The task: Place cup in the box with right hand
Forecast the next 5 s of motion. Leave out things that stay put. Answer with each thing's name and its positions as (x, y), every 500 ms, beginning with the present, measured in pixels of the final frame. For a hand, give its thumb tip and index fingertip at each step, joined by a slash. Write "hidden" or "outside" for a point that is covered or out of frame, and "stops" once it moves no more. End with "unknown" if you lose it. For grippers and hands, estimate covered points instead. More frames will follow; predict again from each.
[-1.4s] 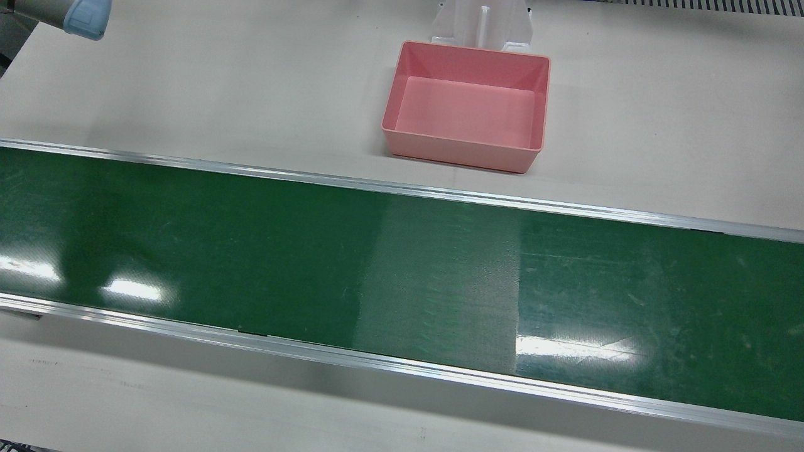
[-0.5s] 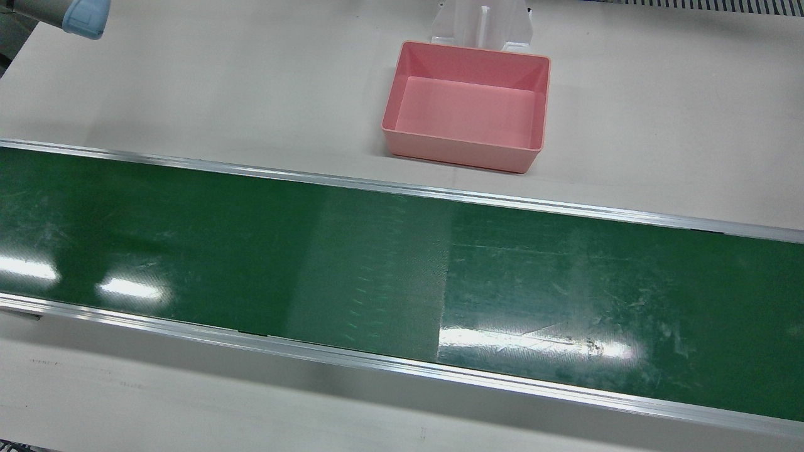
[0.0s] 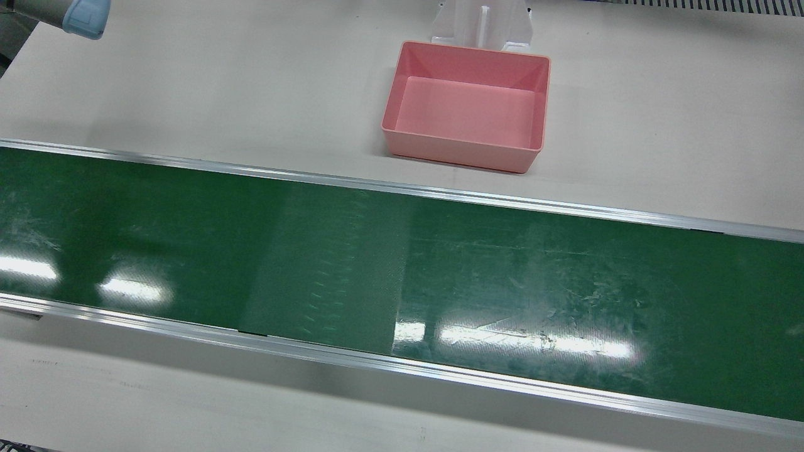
light blue plastic cup: hidden hidden hidden hidden hidden hidden (759, 314) (719, 308) (672, 302) (624, 295) (578, 288)

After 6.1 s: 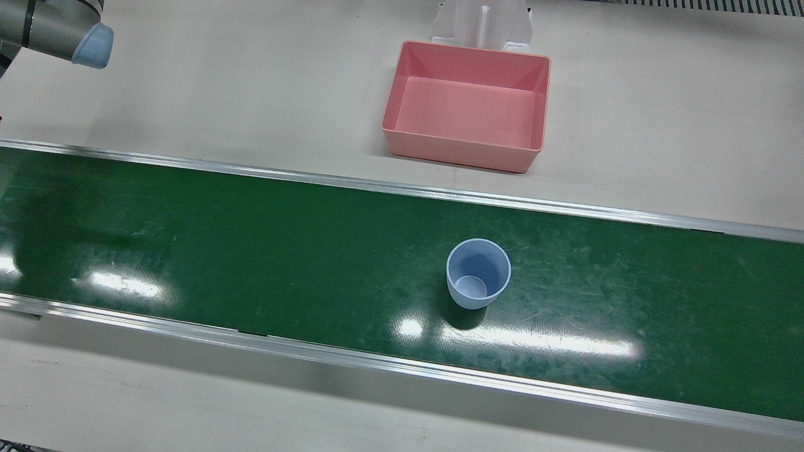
light blue plastic cup: (477, 274) (432, 267) (387, 261) (343, 255) (301, 249) (261, 244) (219, 239) (178, 234) (142, 228) (106, 222) (70, 215)
white five-fingered robot hand: outside outside outside outside (6, 178)/(0, 257) (32, 174)/(0, 256) (48, 179)/(0, 261) (59, 187)/(4, 269) (76, 181)/(24, 266) (93, 175)/(44, 262) (104, 168)/(59, 256)

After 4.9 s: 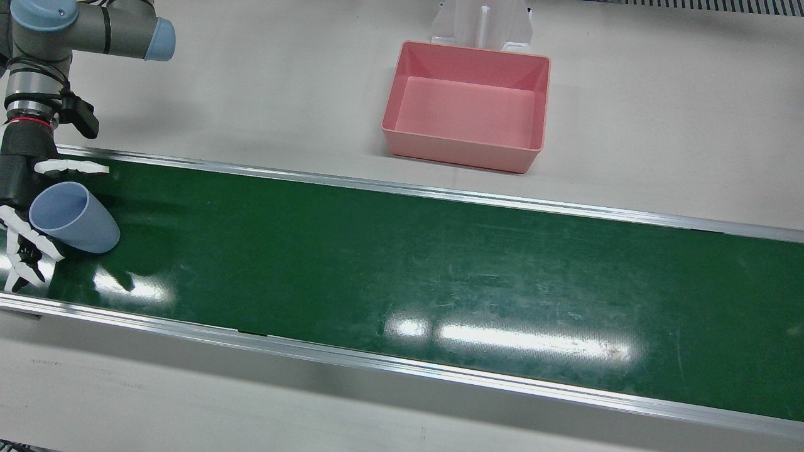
light blue plastic cup: (74, 217) (39, 197) (13, 171) (60, 102) (240, 65) (418, 32) (433, 48) (449, 64) (461, 92) (470, 111) (477, 128)
white five-fingered robot hand: (108, 169)/(62, 259) (71, 159)/(38, 232) (44, 142)/(21, 199) (97, 67)/(50, 121) (251, 33)/(248, 78) (403, 4)/(445, 41) (428, 11)/(462, 59) (453, 17)/(479, 77) (451, 4)/(482, 72) (381, 44)/(411, 86) (319, 80)/(348, 99)

